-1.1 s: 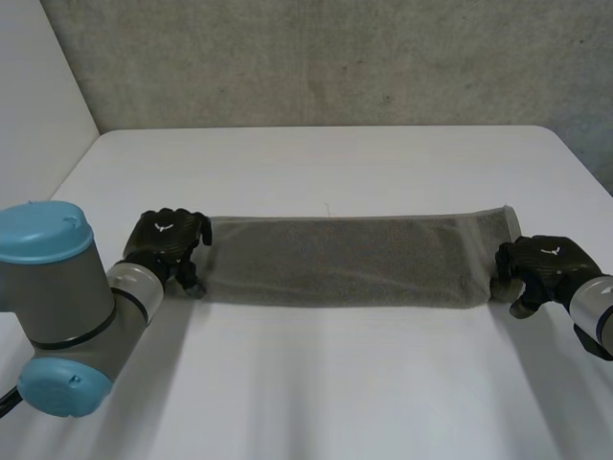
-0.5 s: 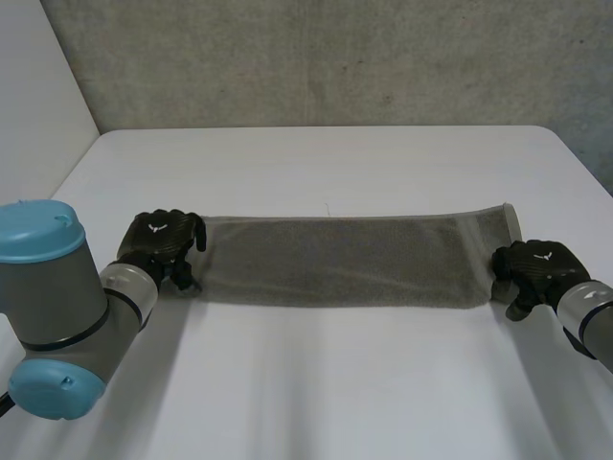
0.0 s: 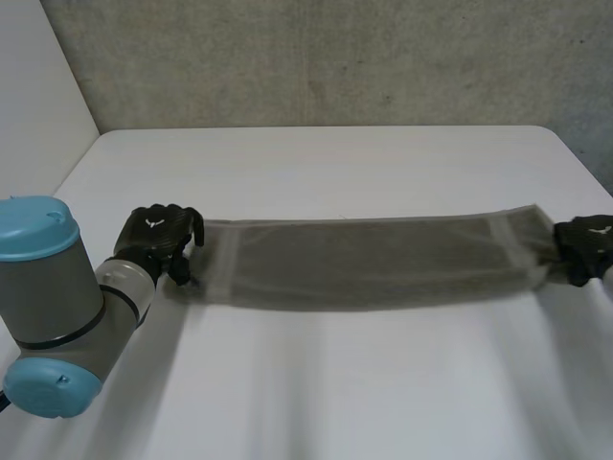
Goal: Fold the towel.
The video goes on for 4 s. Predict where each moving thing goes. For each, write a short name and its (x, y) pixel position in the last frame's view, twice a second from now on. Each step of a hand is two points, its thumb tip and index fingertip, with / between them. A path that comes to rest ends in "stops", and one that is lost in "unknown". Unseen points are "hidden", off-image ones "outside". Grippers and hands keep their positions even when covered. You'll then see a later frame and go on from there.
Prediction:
grey towel: (372, 262) (388, 265) (342, 267) (333, 267) (333, 267) (349, 266) (320, 273) stops
left black-gloved robot hand: (190, 284)/(199, 243) (189, 278)/(195, 233) (186, 271)/(191, 226) (214, 256)/(224, 207) (303, 292)/(312, 246) (249, 314)/(259, 266) (192, 276)/(196, 227) (229, 278)/(236, 226) (266, 280)/(276, 225)
right black-gloved robot hand: (573, 281)/(560, 263) (530, 192)/(519, 172) (284, 286)/(271, 271) (347, 264)/(296, 189) (434, 319)/(403, 259) (447, 265)/(433, 240) (259, 331)/(244, 322) (314, 304)/(294, 264) (369, 277)/(344, 207)

